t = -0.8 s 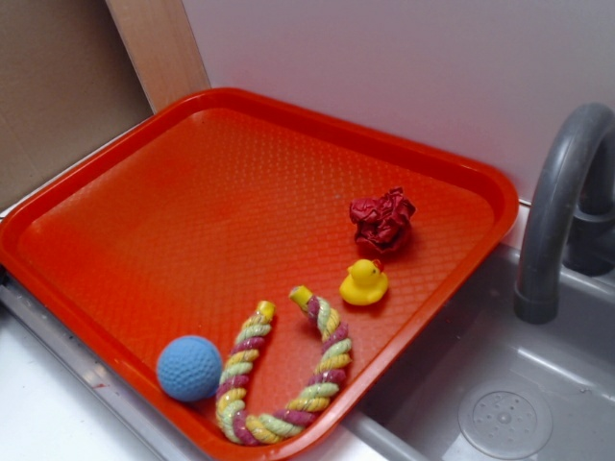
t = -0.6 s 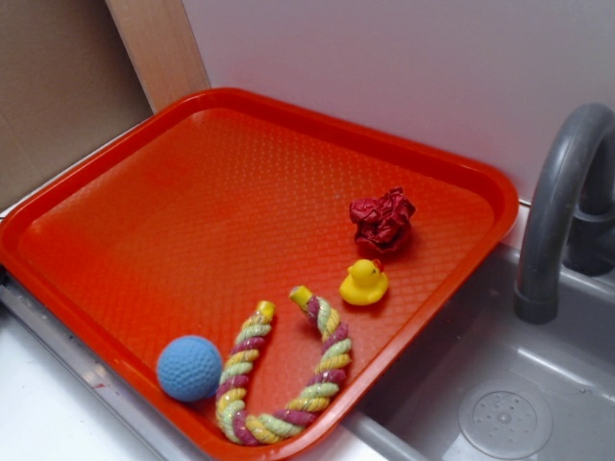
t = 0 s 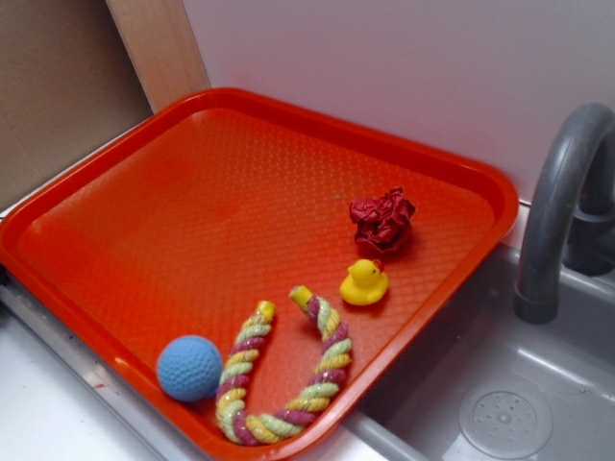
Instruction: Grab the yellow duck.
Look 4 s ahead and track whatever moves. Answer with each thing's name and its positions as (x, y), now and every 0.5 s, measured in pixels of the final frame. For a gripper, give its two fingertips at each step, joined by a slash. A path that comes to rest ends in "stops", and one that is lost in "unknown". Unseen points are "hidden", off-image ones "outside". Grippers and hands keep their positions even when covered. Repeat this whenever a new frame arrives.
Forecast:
yellow rubber duck: (364, 282) (364, 282) (364, 282) (364, 282) (364, 282) (365, 284) (370, 291) (320, 219) (196, 73)
robot's right gripper: outside (45, 48)/(64, 61) (190, 109)/(219, 134) (283, 198)/(319, 238) (338, 250)/(381, 295) (355, 258)/(400, 301) (368, 271)/(396, 300) (337, 255)/(361, 281) (199, 41)/(225, 50)

